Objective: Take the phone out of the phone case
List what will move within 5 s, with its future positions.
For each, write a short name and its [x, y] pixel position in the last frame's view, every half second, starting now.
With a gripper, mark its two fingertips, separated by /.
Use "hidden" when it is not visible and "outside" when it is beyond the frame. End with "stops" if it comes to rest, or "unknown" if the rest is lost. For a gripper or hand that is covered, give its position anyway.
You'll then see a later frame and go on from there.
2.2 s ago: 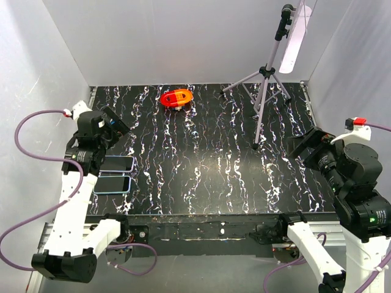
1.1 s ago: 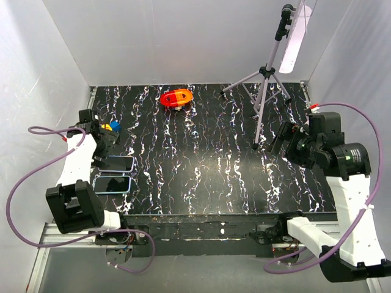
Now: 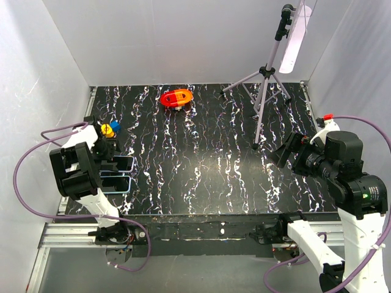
phone in lavender case: [116, 164] [116, 164] [116, 164] [117, 163] [132, 154] [160, 161] [180, 165] [187, 163] [197, 163] [212, 168] [207, 177]
robot's left gripper: [116, 171]/[119, 152] [114, 173]/[117, 155] [115, 174]/[117, 156] [115, 172]/[117, 158] [125, 163]/[132, 148] [168, 162]/[180, 152] [179, 173]/[186, 158] [186, 170]/[190, 153] [188, 169]/[195, 148] [180, 149]/[194, 145] [194, 163]/[202, 168]
robot's right gripper: [270, 154]/[291, 160] [270, 154]/[291, 160] [270, 154]/[291, 160] [270, 154]/[290, 160] [255, 157]/[272, 162] [215, 170]/[228, 170] [189, 175]/[203, 172] [191, 166]/[197, 165] [195, 164]/[196, 164] [219, 172]/[220, 172] [214, 179]/[214, 179]

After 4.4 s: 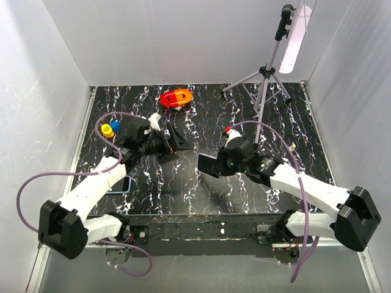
phone in lavender case: [213, 167] [208, 175] [205, 179] [206, 167] [205, 153] [202, 149] [199, 146] [199, 147] [201, 148] [203, 148] [210, 146]
robot's left gripper: [179, 157]/[192, 147] [192, 160]/[201, 165] [203, 178]/[206, 183] [206, 179]/[207, 179] [204, 152]/[205, 152] [202, 147]/[203, 145] [199, 147]/[200, 146] [201, 149]/[201, 148] [204, 151]/[204, 150] [206, 147]/[206, 146] [200, 155]/[202, 152]
robot's right gripper: [213, 168]/[214, 168] [214, 178]/[215, 177] [212, 181]/[212, 181] [210, 176]/[213, 173] [210, 166]/[214, 167] [197, 165]/[198, 166] [195, 163]/[196, 164] [207, 143]/[209, 146] [205, 137]/[205, 138] [204, 132]/[204, 132] [221, 126]/[221, 126]

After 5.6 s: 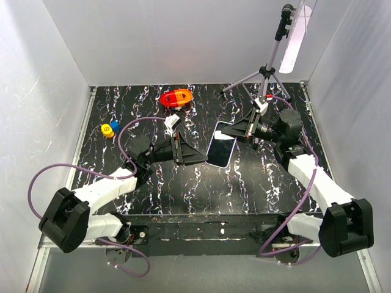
phone in lavender case: [221, 145] [221, 143] [220, 142] [218, 142] [218, 141] [216, 142] [213, 143] [212, 146] [212, 149] [210, 149] [211, 144]
robot's left gripper: [208, 159]/[208, 157] [209, 161]/[209, 160] [210, 161]/[209, 160] [207, 162]/[207, 163] [211, 163]/[211, 163] [209, 163]/[209, 164] [205, 162]/[210, 165] [212, 159]/[213, 159] [210, 165]/[210, 165] [210, 165]/[210, 165] [204, 161]/[205, 162]
robot's right gripper: [222, 130]/[222, 131] [222, 128]/[222, 129] [221, 127]/[221, 128] [214, 129]/[214, 130] [215, 123]/[215, 124] [213, 123]/[212, 124] [207, 127]/[207, 128] [207, 128]/[208, 128] [209, 139]/[211, 139] [207, 143]/[207, 143] [206, 137]/[207, 137]

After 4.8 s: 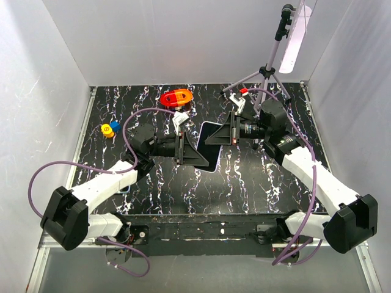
phone in lavender case: [209, 146] [213, 140] [213, 142] [213, 142] [208, 143] [206, 143] [204, 142] [203, 141] [202, 142] [200, 144] [197, 146]
robot's left gripper: [209, 163]/[209, 163] [202, 161]/[203, 161] [202, 165]/[201, 165] [203, 165]/[203, 165] [200, 166]/[199, 167] [199, 170]/[198, 171] [198, 165]/[197, 170] [201, 164]/[200, 165] [200, 168]/[199, 169] [199, 168]/[198, 170] [197, 171]/[196, 173]
robot's right gripper: [205, 141]/[206, 141] [211, 133]/[211, 134] [211, 135]/[211, 136] [211, 136]/[211, 137] [206, 135]/[206, 136] [201, 140]/[200, 140] [197, 136]/[197, 136] [198, 134]/[199, 135] [197, 136]/[197, 136] [193, 138]/[193, 138] [189, 139]/[189, 140]

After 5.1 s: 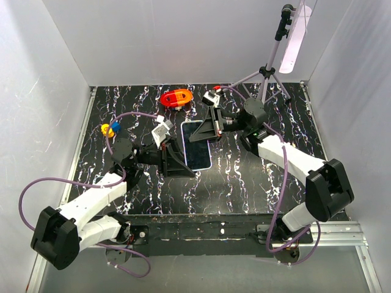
phone in lavender case: [196, 146] [195, 145] [197, 143] [198, 140] [199, 133] [197, 130] [196, 131] [195, 132] [194, 133] [194, 133] [195, 128]
robot's left gripper: [197, 171]/[196, 174] [198, 169]/[197, 173] [197, 166]/[197, 170] [194, 162]/[195, 163] [189, 157]/[189, 162] [189, 151]/[187, 154] stops
robot's right gripper: [188, 140]/[188, 140] [186, 138]/[185, 139] [187, 136]/[187, 137] [188, 134]/[188, 135] [190, 123]/[190, 124] [190, 122]/[189, 123] [188, 123]/[188, 125] stops

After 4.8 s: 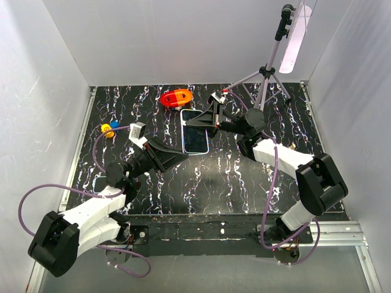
phone in lavender case: [194, 132] [197, 122] [196, 120] [193, 122] [192, 122] [193, 122] [203, 127] [206, 129] [205, 129] [203, 129] [202, 131]
robot's left gripper: [189, 152]/[189, 153] [190, 141]/[191, 141] [190, 141]/[192, 141] [193, 148]/[195, 148] [194, 145]/[195, 145] [193, 142]/[194, 142] [191, 156]/[196, 157] [192, 157]/[193, 157] [199, 154]/[197, 150] [200, 153]/[199, 148] [200, 153]/[200, 148]
robot's right gripper: [186, 123]/[185, 125] [189, 113]/[189, 114] [189, 110]/[189, 111] [182, 115]/[182, 116] [183, 112]/[183, 113] [186, 110]/[186, 111] [193, 123]/[193, 124] [198, 119]/[198, 120] [196, 120]/[196, 121] stops

